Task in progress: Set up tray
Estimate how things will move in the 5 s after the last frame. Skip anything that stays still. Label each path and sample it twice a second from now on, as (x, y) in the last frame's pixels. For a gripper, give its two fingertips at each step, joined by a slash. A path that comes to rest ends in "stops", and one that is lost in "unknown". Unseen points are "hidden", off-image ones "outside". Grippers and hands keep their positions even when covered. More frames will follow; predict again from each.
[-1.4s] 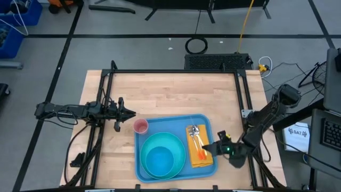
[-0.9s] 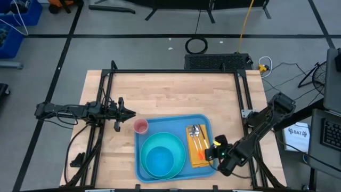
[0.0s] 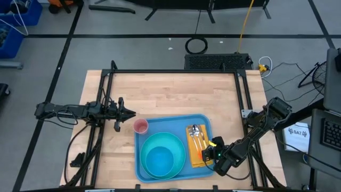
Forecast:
robot's right gripper: (207, 151)/(209, 151) (204, 152)/(210, 150) (213, 133)/(217, 129) (221, 112)/(224, 106) (219, 119)/(220, 113) (218, 122)/(218, 115) (214, 122)/(213, 116) stops

